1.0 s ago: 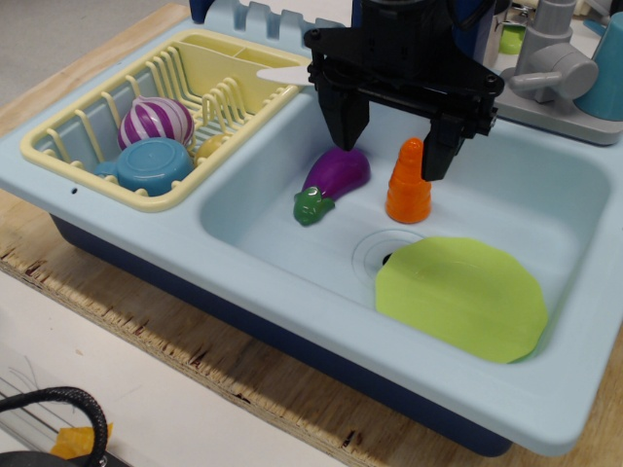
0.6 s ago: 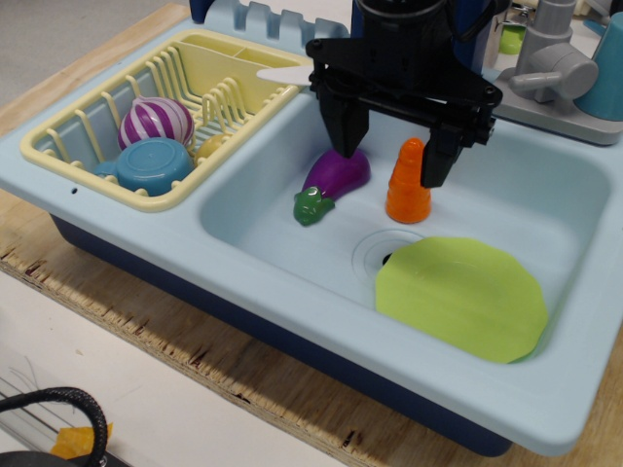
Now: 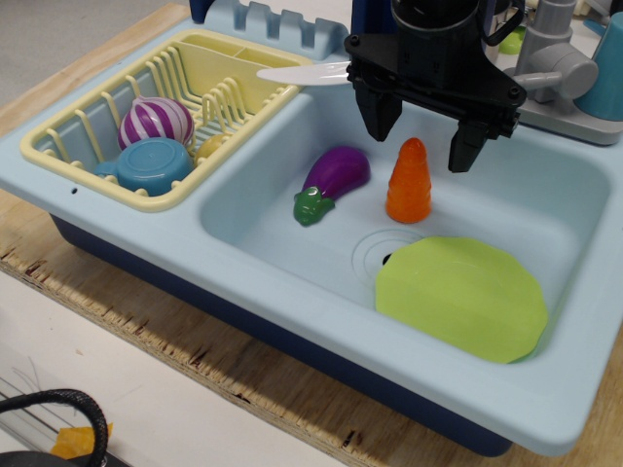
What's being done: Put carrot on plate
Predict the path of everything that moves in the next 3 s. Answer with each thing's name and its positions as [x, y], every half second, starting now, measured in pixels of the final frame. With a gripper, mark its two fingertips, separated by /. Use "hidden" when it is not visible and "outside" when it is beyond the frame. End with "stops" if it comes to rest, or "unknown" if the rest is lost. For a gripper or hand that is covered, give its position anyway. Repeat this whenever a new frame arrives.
orange toy carrot: [409, 185] [409, 184] [409, 179] [409, 173] [422, 192] [438, 217] [454, 242]
black robot gripper: [379, 139]/[458, 171] [373, 138]/[446, 165] [380, 146]/[436, 167] [386, 155]/[425, 170] [394, 170]/[444, 188] [401, 187]/[471, 210] [409, 204]/[497, 232]

